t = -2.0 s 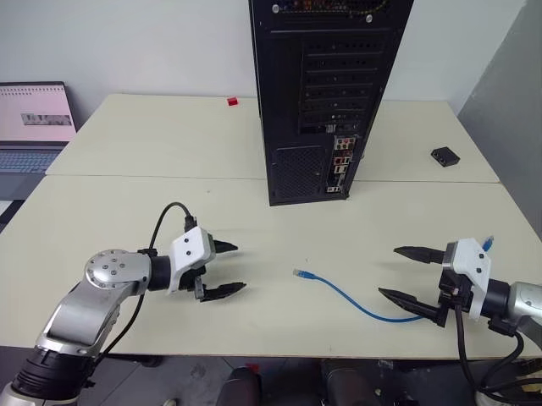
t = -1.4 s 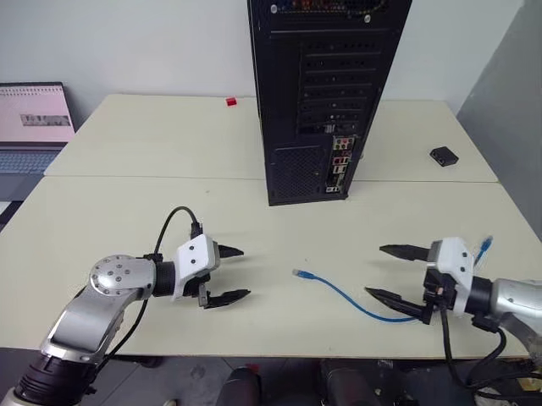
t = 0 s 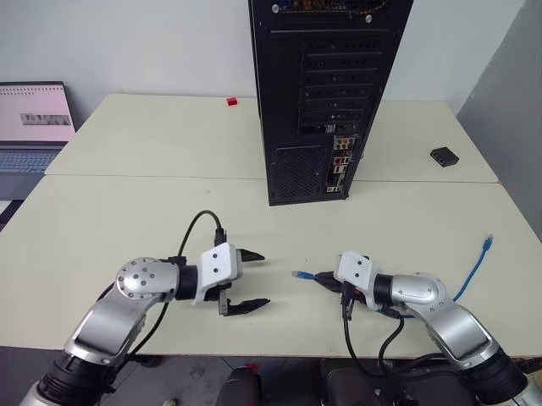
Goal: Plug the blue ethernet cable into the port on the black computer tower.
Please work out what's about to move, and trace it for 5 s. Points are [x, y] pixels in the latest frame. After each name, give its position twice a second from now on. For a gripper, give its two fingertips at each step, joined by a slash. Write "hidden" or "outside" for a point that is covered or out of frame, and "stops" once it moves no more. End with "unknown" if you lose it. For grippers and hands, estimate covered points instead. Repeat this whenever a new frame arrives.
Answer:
blue ethernet cable: [400, 293] [388, 284] [383, 282] [383, 283] [382, 284] [386, 282] [384, 277] [383, 274] [381, 276] [383, 278] [393, 270]
left gripper: [265, 258]/[270, 300] [274, 254]/[277, 295] [278, 257]/[281, 286] [279, 262]/[281, 280] [280, 267]/[281, 275] [296, 249]/[288, 262] [291, 239]/[284, 255] [289, 237]/[281, 252] [289, 236]/[282, 252] [290, 230]/[287, 252] [282, 214]/[292, 246]
right gripper: [315, 274]/[313, 279] [300, 266]/[299, 271] [297, 264]/[296, 272] [301, 264]/[300, 278] [306, 265]/[304, 284] [306, 233]/[295, 258] [296, 240]/[286, 263] [291, 244]/[284, 258] [290, 247]/[286, 253] [292, 247]/[290, 252] [317, 222]/[314, 227]

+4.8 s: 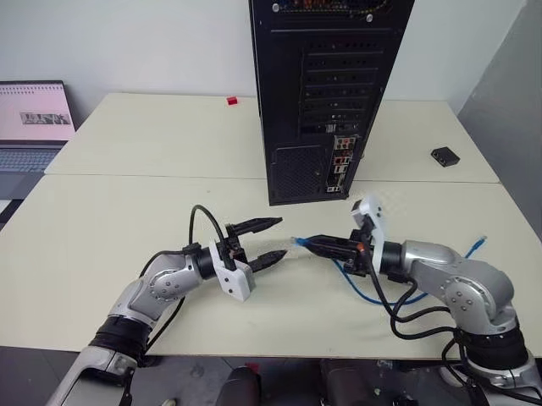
blue ethernet cable: [389, 278] [399, 257] [404, 245] [403, 242] [402, 243] [400, 243] stops
left gripper: [283, 219]/[287, 250] [282, 208]/[299, 240] [284, 195]/[311, 225] [287, 188]/[318, 218] [286, 186]/[319, 216] [284, 182]/[320, 206] stops
right gripper: [305, 239]/[302, 244] [336, 196]/[333, 200] [349, 172]/[346, 176] [349, 167]/[345, 170] [347, 167]/[343, 170] stops

